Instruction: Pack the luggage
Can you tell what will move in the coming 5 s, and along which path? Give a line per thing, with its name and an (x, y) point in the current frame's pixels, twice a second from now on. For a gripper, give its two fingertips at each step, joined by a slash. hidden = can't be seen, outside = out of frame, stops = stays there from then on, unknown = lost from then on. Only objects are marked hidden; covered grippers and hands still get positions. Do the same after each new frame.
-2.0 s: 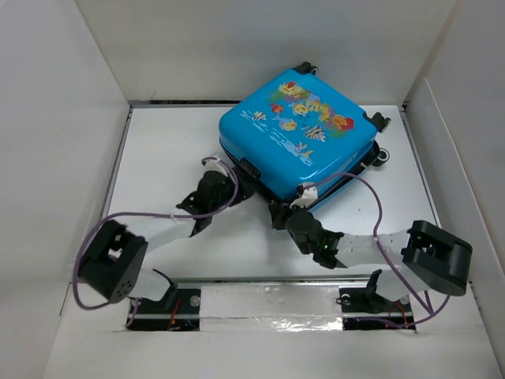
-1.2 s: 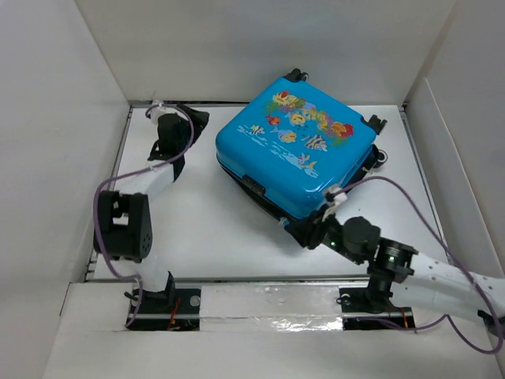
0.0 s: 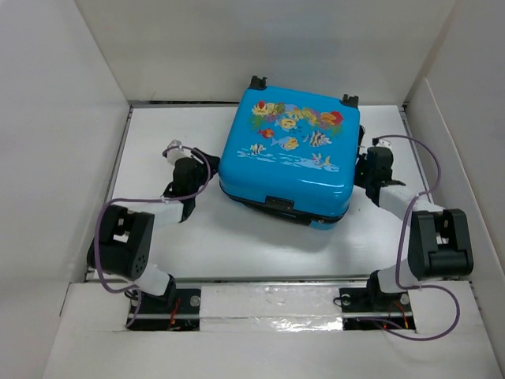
robot's left gripper: (210, 167)/(220, 159) (212, 190)/(223, 183) (214, 195)/(227, 189) (210, 173)/(222, 167) (201, 148)/(214, 134) (207, 118)/(220, 101) (210, 114)/(219, 98) (211, 114)/(216, 101) (210, 110)/(216, 96) (217, 113)/(220, 99) (223, 114)/(223, 105)
robot's right gripper: (348, 174)/(348, 174) (340, 155)/(340, 155) (339, 122)/(345, 125) (367, 166)/(367, 166) (356, 199)/(358, 200) (349, 201)/(358, 205) (347, 202)/(356, 206) (344, 202)/(357, 207) (342, 199)/(360, 206) (353, 184)/(372, 191) (350, 179)/(369, 188)

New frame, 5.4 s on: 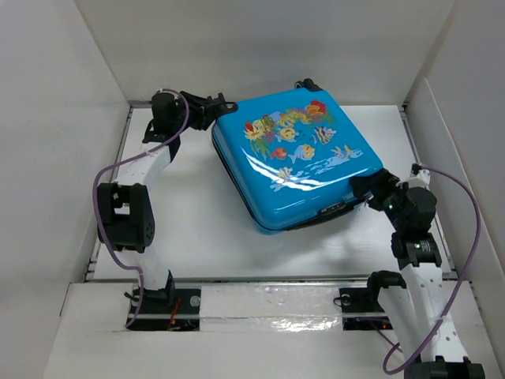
robot's left gripper: (219, 110)/(220, 101) (221, 94)/(221, 86) (217, 110)/(217, 105) (218, 111)/(218, 107) (183, 96)/(188, 87) (226, 188)/(227, 187) (235, 195)/(237, 195) (238, 197)/(239, 197) (236, 197)/(238, 197) (233, 194)/(234, 194) (235, 199)/(236, 199)
robot's right gripper: (351, 177)/(370, 186) (356, 167)/(375, 178) (355, 168)/(375, 177) (354, 169)/(374, 178) (372, 174)/(374, 176) (363, 204)/(366, 207) (360, 201)/(365, 205) (360, 198)/(364, 201) (354, 195)/(358, 198) (379, 191)/(382, 193) (371, 174)/(373, 176)

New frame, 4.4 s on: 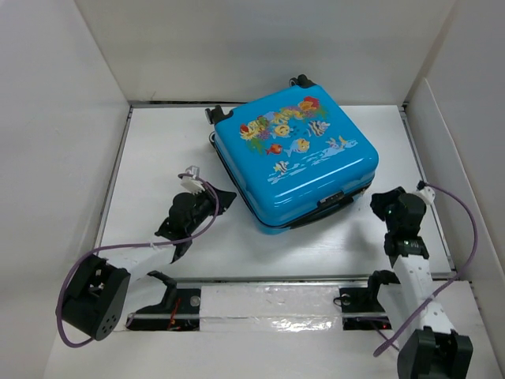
blue suitcase with fish pictures: (295, 158) (294, 158) (281, 151) (276, 149) (276, 149) (276, 149) (276, 149) (279, 149) (285, 150) (297, 146) (299, 144)
robot's left gripper: (233, 193)/(235, 193) (234, 197)/(235, 197) (233, 201)/(235, 200) (229, 202)/(231, 201) (229, 201)/(231, 200) (229, 201)/(231, 200) (229, 201)/(231, 201) (231, 202)/(232, 201) (243, 205)/(244, 205) (268, 203)/(269, 203) (222, 163)/(241, 151)
robot's right gripper: (375, 194)/(377, 197) (372, 175)/(374, 177) (352, 169)/(353, 171) (350, 183)/(350, 183) (346, 187)/(350, 187) (343, 186)/(348, 187) (336, 186)/(341, 186) (336, 185)/(336, 185) (319, 202)/(319, 202) (276, 222)/(276, 222) (274, 215)/(274, 215)

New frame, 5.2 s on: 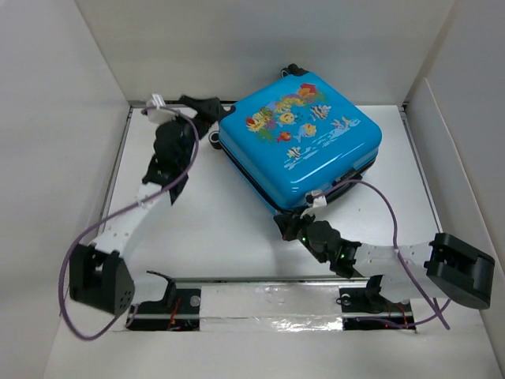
blue suitcase with fish pictures: (299, 144) (299, 144) (298, 145) (291, 145) (294, 147) (302, 150) (304, 152) (330, 151) (348, 151) stops
robot's left gripper: (201, 118)/(218, 100) (207, 121)/(226, 104) (218, 108)/(223, 101) (201, 132)/(207, 122) (210, 159)/(217, 151) (222, 156)/(230, 149) (216, 165)/(224, 158) (261, 179)/(271, 175) (235, 161)/(251, 151) (248, 119)/(265, 113) (255, 119)/(272, 114)
robot's right gripper: (274, 216)/(274, 216) (273, 217)/(273, 217) (273, 217)/(273, 217) (295, 220)/(295, 220) (309, 212)/(309, 212) (297, 213)/(297, 213) (237, 208)/(237, 208) (283, 218)/(283, 218) (306, 221)/(306, 221) (303, 222)/(303, 222) (301, 222)/(301, 222)

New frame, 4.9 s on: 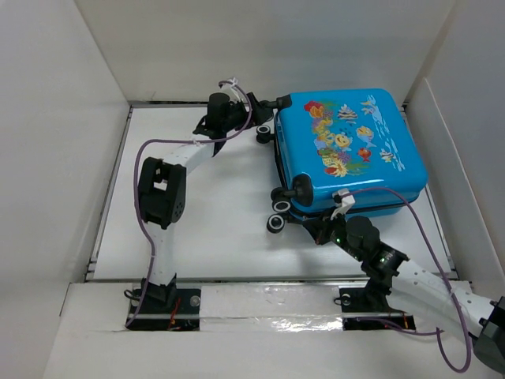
blue suitcase with fish pictures: (346, 153) (346, 154) (346, 154) (315, 148) (279, 137) (281, 145) (278, 144) (282, 138) (288, 133) (291, 130) (291, 130)
robot's left gripper: (254, 119)/(271, 114) (262, 116)/(277, 111) (264, 114)/(274, 109) (245, 125)/(253, 120) (202, 161)/(210, 155) (249, 181)/(250, 180) (268, 198)/(279, 203) (310, 215)/(318, 220) (337, 206)/(347, 206) (305, 189)/(324, 199) (289, 188)/(304, 194)
robot's right gripper: (301, 222)/(301, 222) (300, 223)/(300, 223) (300, 223)/(300, 223) (304, 226)/(304, 226) (318, 198)/(318, 198) (302, 219)/(302, 219) (296, 217)/(296, 217) (302, 214)/(302, 214) (322, 197)/(322, 197) (319, 199)/(319, 199) (317, 201)/(317, 201)

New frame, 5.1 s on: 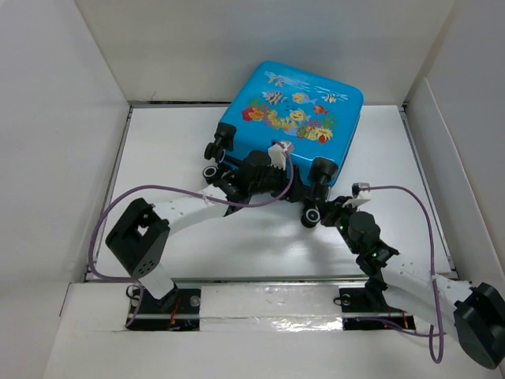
blue suitcase with fish pictures: (291, 130) (297, 129) (294, 131) (294, 131) (296, 131) (306, 134) (327, 145) (326, 143) (326, 150) (317, 152) (314, 154)
robot's left gripper: (296, 187)/(309, 192) (317, 170)/(328, 174) (282, 165)/(301, 169) (206, 151)/(233, 145) (215, 158)/(230, 159) (243, 175)/(256, 177) (282, 198)/(295, 198) (277, 188)/(289, 187) (276, 201)/(288, 201) (260, 197)/(272, 197) (258, 200)/(269, 201)
robot's right gripper: (316, 201)/(316, 201) (307, 194)/(307, 194) (300, 197)/(300, 197) (300, 196)/(300, 196) (299, 196)/(299, 196) (313, 197)/(313, 197) (280, 204)/(280, 204) (240, 202)/(240, 202) (261, 223)/(271, 218) (341, 183)/(341, 183) (375, 155)/(396, 166)

